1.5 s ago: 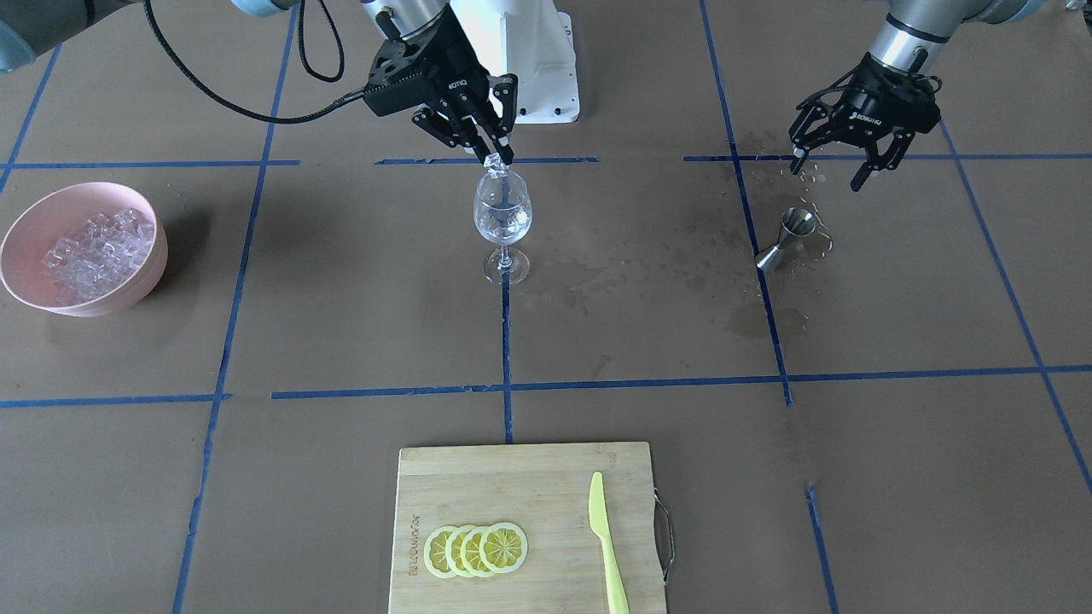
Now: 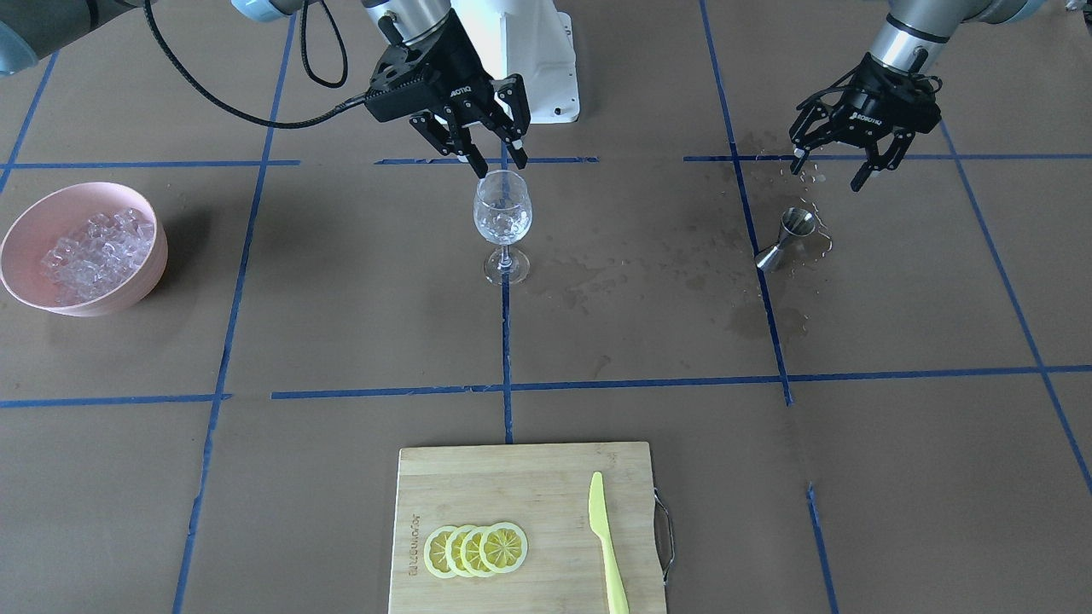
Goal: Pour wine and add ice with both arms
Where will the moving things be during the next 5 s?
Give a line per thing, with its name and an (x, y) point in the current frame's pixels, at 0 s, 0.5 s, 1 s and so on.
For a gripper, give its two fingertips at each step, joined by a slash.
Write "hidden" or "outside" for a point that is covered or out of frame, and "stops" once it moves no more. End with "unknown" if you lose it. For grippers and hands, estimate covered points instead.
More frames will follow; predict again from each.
robot's left gripper: (851, 189)/(795, 173) (861, 190)/(804, 173) (921, 189)/(862, 165) (1032, 195)/(972, 165) outside/(1075, 168) outside outside outside outside stops
robot's right gripper: (524, 165)/(489, 173) (512, 170)/(449, 183) (412, 211)/(341, 217) (256, 238)/(171, 244) (43, 230)/outside outside outside outside outside outside outside

